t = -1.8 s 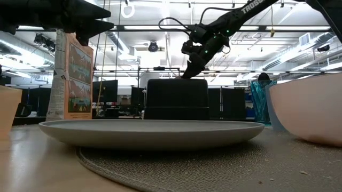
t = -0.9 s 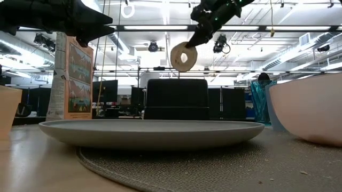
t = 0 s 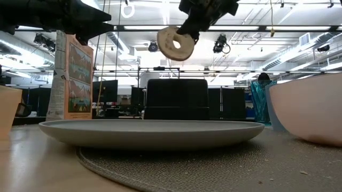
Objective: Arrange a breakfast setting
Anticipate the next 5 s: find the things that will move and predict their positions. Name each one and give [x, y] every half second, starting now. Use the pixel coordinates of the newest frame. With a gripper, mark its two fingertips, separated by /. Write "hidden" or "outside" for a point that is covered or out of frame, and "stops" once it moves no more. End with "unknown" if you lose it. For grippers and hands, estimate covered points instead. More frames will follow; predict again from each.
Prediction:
bagel half: [176, 44] [182, 57] [193, 76] [204, 94] [211, 115] [207, 124] stops
robot's left gripper: [113, 27]/[110, 19] [113, 28]/[110, 19] [113, 29]/[110, 20] [113, 30]/[111, 22] [113, 31]/[111, 23] [106, 26]/[103, 13] [81, 32]/[80, 19] outside/[4, 27] outside outside outside
robot's right gripper: [176, 31]/[175, 34] [181, 42]/[179, 47] [195, 67]/[194, 73] [208, 80]/[206, 87] [209, 79]/[207, 93] [208, 79]/[203, 88] [211, 26]/[206, 31] [235, 17]/[229, 21] [247, 26]/[240, 29] [255, 28]/[247, 31] [260, 27]/[250, 29]

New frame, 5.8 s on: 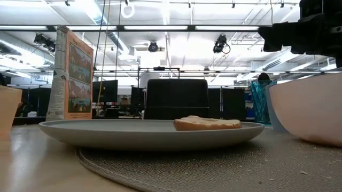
red and yellow apple: hidden hidden hidden hidden hidden [101, 43] [103, 69] [105, 95] [108, 101] stops
robot's left gripper: outside outside outside outside [4, 1]/[5, 0] [118, 19]/[118, 19] [122, 53]/[122, 53] [102, 69]/[102, 68] [105, 72]/[106, 69] [122, 57]/[129, 38] [143, 54]/[146, 42]
robot's right gripper: [266, 25]/[254, 29] [267, 26]/[254, 29] [267, 26]/[254, 30] [267, 26]/[254, 30] [266, 27]/[254, 31] [265, 31]/[253, 35] [264, 35]/[253, 39] stops

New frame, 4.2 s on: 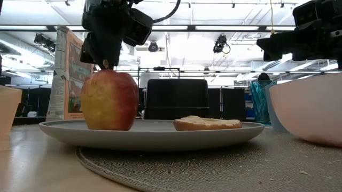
robot's left gripper: [108, 73]/[112, 65] [134, 51]/[140, 35] [146, 52]/[147, 43] [143, 63]/[139, 56] [122, 41]/[114, 35] [106, 33]/[93, 25] [103, 32]/[91, 22] [103, 35]/[90, 24] stops
robot's right gripper: [265, 36]/[253, 40] [265, 36]/[253, 40] [265, 36]/[253, 40] [245, 24]/[239, 31] [224, 23]/[224, 28] [227, 46]/[231, 47] [240, 62]/[245, 61] [254, 70]/[258, 68] [260, 74]/[264, 71] [261, 74]/[264, 73] [264, 75]/[264, 75]

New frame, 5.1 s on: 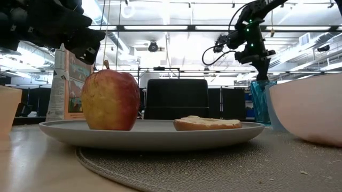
metal fork: [263, 98] [260, 88] [243, 68] [244, 42] [236, 46] [233, 78] [242, 99] [252, 109] [270, 123] [281, 134] [283, 138]
teal textured cup: [264, 102] [265, 101] [247, 101] stops
robot's left gripper: [103, 35]/[90, 23] [103, 33]/[91, 21] [103, 32]/[91, 19] [102, 31]/[89, 17] [102, 26]/[90, 11] [102, 25]/[91, 11] [102, 26]/[90, 11] [97, 23]/[83, 7] [96, 25]/[83, 10] [97, 22]/[82, 8] [108, 22]/[100, 10]
robot's right gripper: [264, 75]/[264, 75] [261, 66]/[262, 66] [249, 46]/[249, 46] [254, 25]/[254, 25] [239, 26]/[239, 26] [227, 56]/[227, 57] [227, 74]/[227, 74] [233, 83]/[232, 83] [247, 95]/[246, 95] [245, 83]/[244, 91] [218, 52]/[217, 59]

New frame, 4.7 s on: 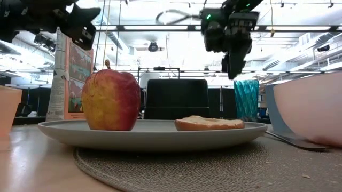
robot's left gripper: [98, 10]/outside [104, 21]/[97, 11] [94, 29]/[88, 20] [92, 25]/[88, 21] [84, 35]/[83, 34] [72, 36]/[70, 35] [59, 26]/[57, 24] [60, 21]/[57, 19] stops
robot's right gripper: [231, 68]/[230, 76] [222, 49]/[220, 55] [247, 43]/[244, 49] [262, 19]/[260, 26] [263, 22]/[260, 29] stops

